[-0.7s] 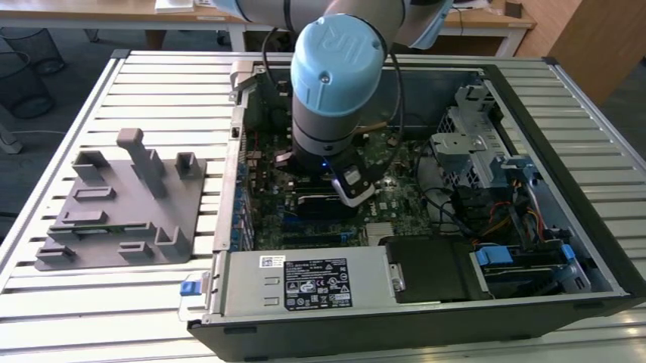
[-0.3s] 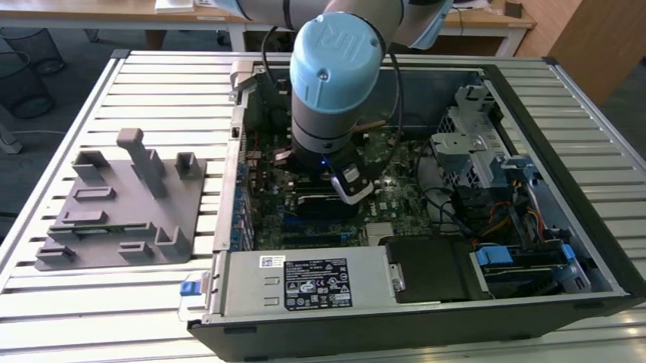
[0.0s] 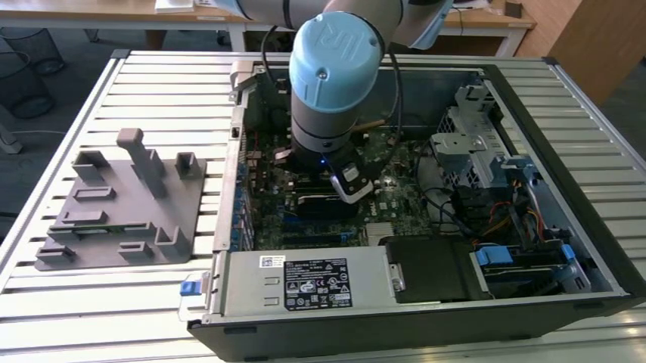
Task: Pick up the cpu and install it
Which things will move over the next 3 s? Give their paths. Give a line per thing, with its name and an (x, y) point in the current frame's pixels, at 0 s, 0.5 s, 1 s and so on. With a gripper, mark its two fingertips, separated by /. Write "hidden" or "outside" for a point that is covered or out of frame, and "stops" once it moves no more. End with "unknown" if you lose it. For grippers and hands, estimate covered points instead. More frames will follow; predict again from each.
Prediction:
gripper: (312, 180)/(312, 180) (312, 180)/(311, 180) (311, 180)/(311, 180) (311, 177)/(311, 177) (311, 173)/(311, 173) (311, 170)/(311, 170) (311, 167)/(311, 167)

